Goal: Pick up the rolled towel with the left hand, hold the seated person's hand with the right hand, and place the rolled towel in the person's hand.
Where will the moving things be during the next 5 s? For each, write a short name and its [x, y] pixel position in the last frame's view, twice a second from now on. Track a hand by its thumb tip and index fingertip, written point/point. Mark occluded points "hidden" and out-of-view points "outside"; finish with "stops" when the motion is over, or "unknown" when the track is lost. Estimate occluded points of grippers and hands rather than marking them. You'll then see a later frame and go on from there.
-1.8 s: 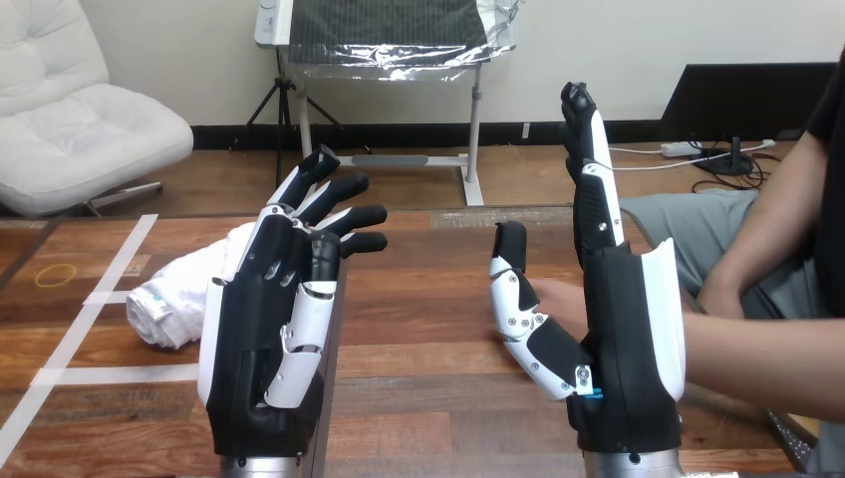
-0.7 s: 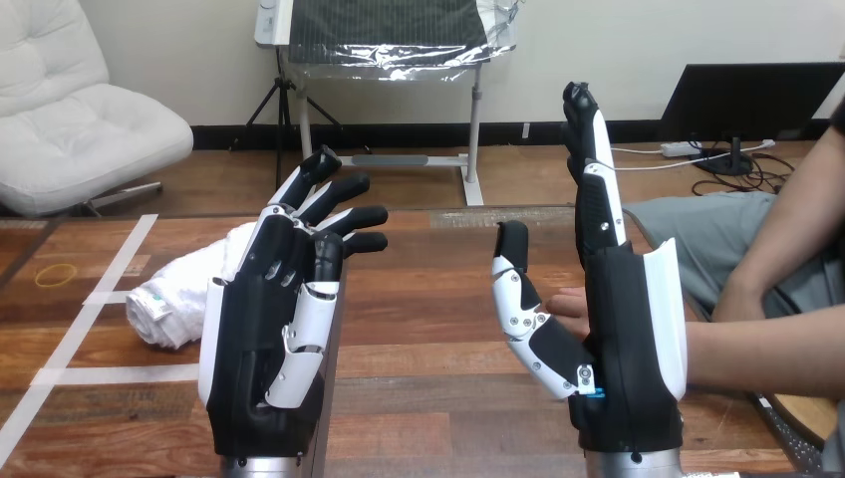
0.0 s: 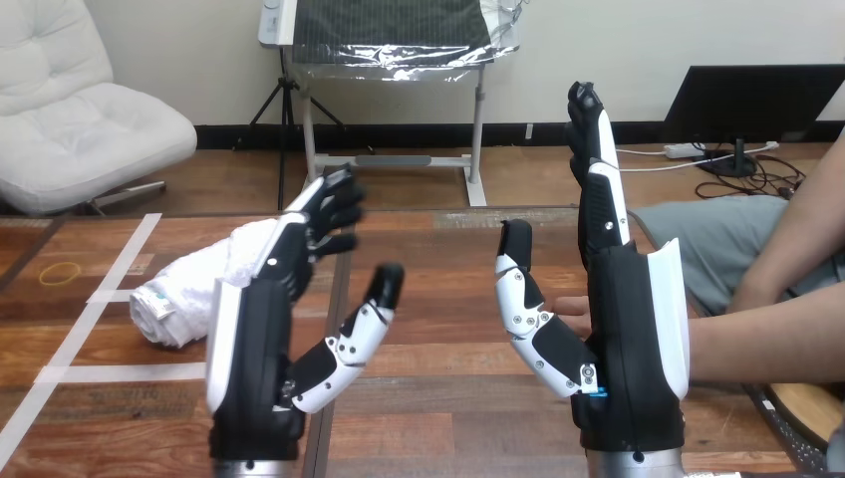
left robot hand: [392, 267]/[354, 170] [337, 273]/[285, 167] [282, 279]/[216, 164] [256, 263]/[187, 144] [253, 252]/[184, 133] [252, 273]/[176, 170] [261, 276]/[180, 186] [277, 282]/[205, 191] [286, 284]/[222, 193] [287, 283]/[227, 190] [288, 292]/[234, 194]
right robot hand: [515, 222]/[584, 85] [512, 225]/[579, 89] [509, 228]/[574, 93] [509, 229]/[572, 95] [510, 228]/[573, 95] [507, 228]/[570, 95] stops

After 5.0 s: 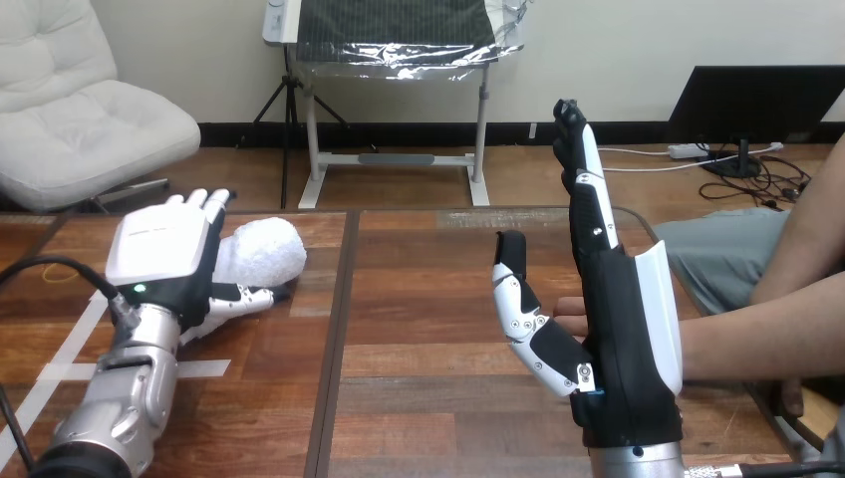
rolled white towel: [218, 281] [218, 281] [218, 281] [218, 281] [218, 281] [218, 281] [218, 281] [224, 283] [235, 289] stops
left robot hand: [288, 292]/[234, 194] [277, 306]/[230, 207] [261, 313]/[215, 211] [255, 319]/[211, 220] [250, 326]/[206, 231] [251, 330]/[209, 243] [252, 334]/[214, 254] [250, 322]/[220, 254] [245, 310]/[232, 257] [245, 308]/[236, 259] [245, 309]/[238, 261]
right robot hand: [510, 234]/[566, 100] [508, 234]/[565, 103] [506, 236]/[560, 106] [504, 238]/[555, 109] [502, 240]/[552, 112] [501, 240]/[549, 112] [503, 240]/[551, 112] [509, 239]/[556, 112] stops

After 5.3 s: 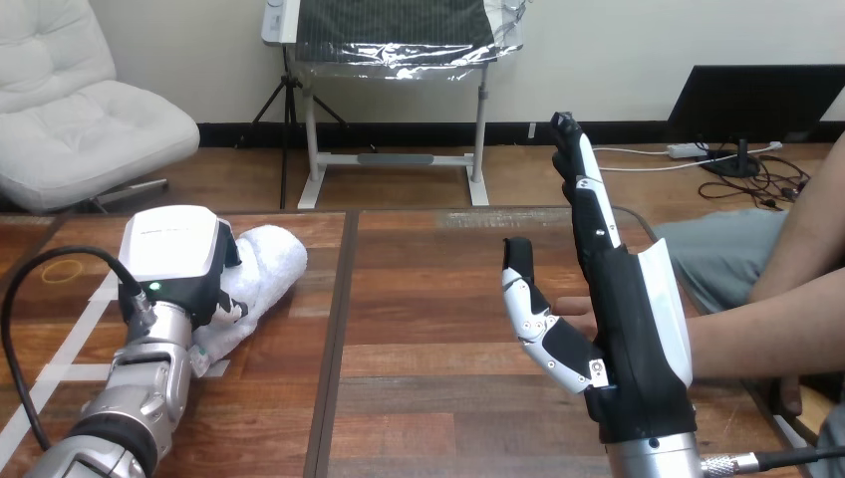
rolled white towel: [234, 293] [232, 293] [239, 296] [259, 295] [273, 299] [287, 302] [276, 308] [257, 306] stops
left robot hand: [246, 309]/[239, 263] [244, 306]/[239, 259] [263, 302]/[252, 254] [320, 305]/[305, 247] [370, 344]/[352, 282] [417, 386]/[401, 321] [457, 442]/[441, 375] [481, 440]/[473, 363] [473, 407]/[465, 313] [452, 356]/[416, 230] [416, 305]/[343, 160]

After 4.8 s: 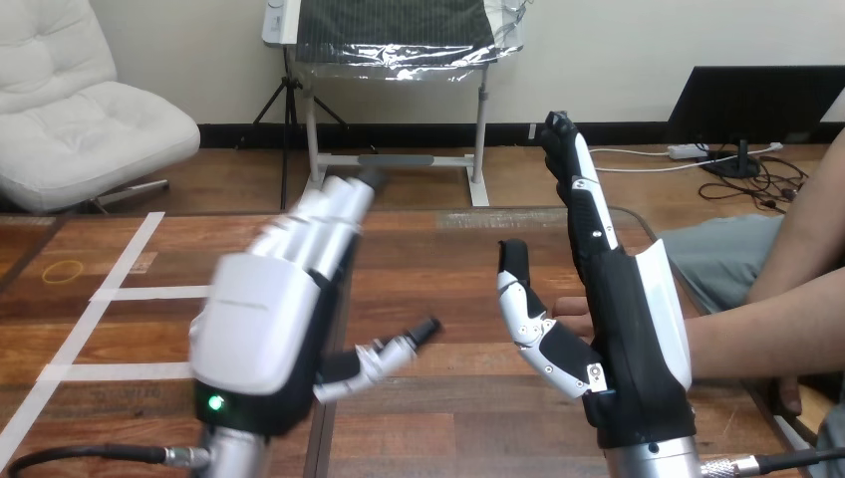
rolled white towel: [257, 305] [257, 305] [257, 305] [260, 305] [262, 303] [264, 301] [268, 297] [276, 293] [271, 293] [266, 295] [272, 300]
left robot hand: [437, 324]/[380, 176] [385, 276]/[288, 137] [352, 252]/[237, 128] [341, 266]/[239, 167] [339, 286]/[249, 209] [338, 299]/[253, 239] [338, 310]/[260, 264] [343, 314]/[266, 268] [333, 320]/[260, 274] [320, 322]/[252, 275] [312, 329]/[256, 274]

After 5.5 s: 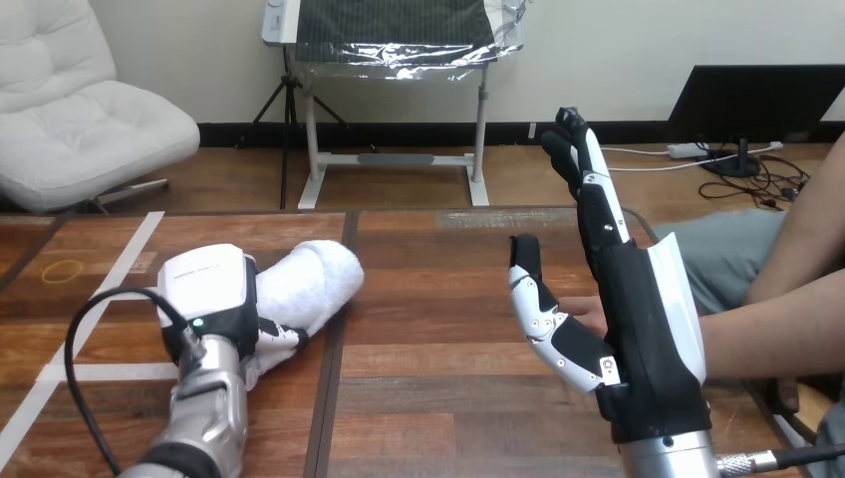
rolled white towel: [281, 305] [293, 306] [304, 306] [322, 294] [342, 278] [379, 260] [404, 252] [411, 248] [415, 241] [423, 235] [430, 236]
left robot hand: [306, 337]/[261, 273] [315, 340]/[272, 277] [324, 343]/[283, 281] [348, 330]/[297, 275] [375, 312]/[311, 267] [413, 298]/[344, 251] [437, 301]/[365, 243] [445, 307]/[368, 238] [449, 307]/[368, 230] [456, 303]/[372, 222] [462, 305]/[379, 223]
right robot hand: [524, 236]/[568, 108] [524, 236]/[567, 108] [524, 236]/[567, 108] [526, 236]/[568, 109] [528, 236]/[570, 109] [532, 237]/[575, 113] [549, 242]/[593, 123] [574, 274]/[594, 169] [612, 304]/[614, 200] [670, 327]/[667, 206] [713, 351]/[700, 230]

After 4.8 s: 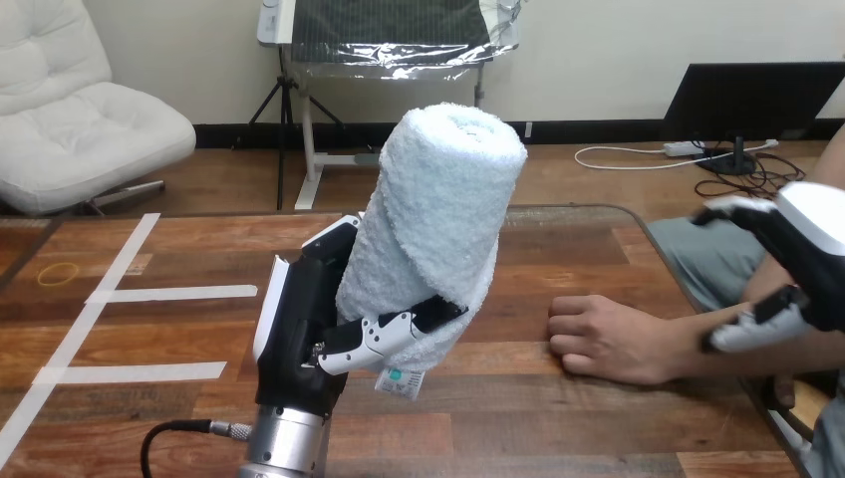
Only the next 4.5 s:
rolled white towel: [432, 236] [428, 236] [424, 235] [421, 235] [422, 237] [422, 239] [421, 238] [419, 239] [416, 242] [411, 248]
left robot hand: [463, 305]/[380, 223] [460, 305]/[377, 222] [456, 304]/[374, 221] [453, 304]/[371, 221] [454, 306]/[372, 222] [454, 307]/[372, 223] [453, 307]/[371, 223] [451, 306]/[369, 225] [447, 306]/[367, 228] [441, 308]/[363, 234]
right robot hand: [704, 343]/[695, 221] [727, 364]/[707, 245] [750, 384]/[720, 269] [768, 400]/[730, 289] [764, 402]/[728, 297] [760, 404]/[725, 305] [757, 406]/[723, 310] [754, 410]/[722, 315] stops

